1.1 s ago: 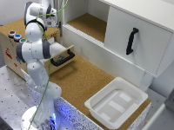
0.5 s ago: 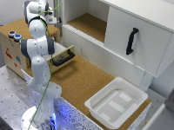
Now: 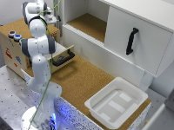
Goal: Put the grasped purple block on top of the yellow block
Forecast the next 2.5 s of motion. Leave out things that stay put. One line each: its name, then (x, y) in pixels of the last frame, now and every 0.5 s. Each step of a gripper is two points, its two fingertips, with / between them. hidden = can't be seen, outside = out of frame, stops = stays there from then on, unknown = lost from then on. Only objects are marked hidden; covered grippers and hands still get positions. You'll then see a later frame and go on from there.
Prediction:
gripper: (45, 25)/(41, 26) (45, 25)/(42, 25) (46, 18)/(37, 20) (45, 20)/(35, 19) (46, 23)/(35, 21) (45, 23)/(35, 22)

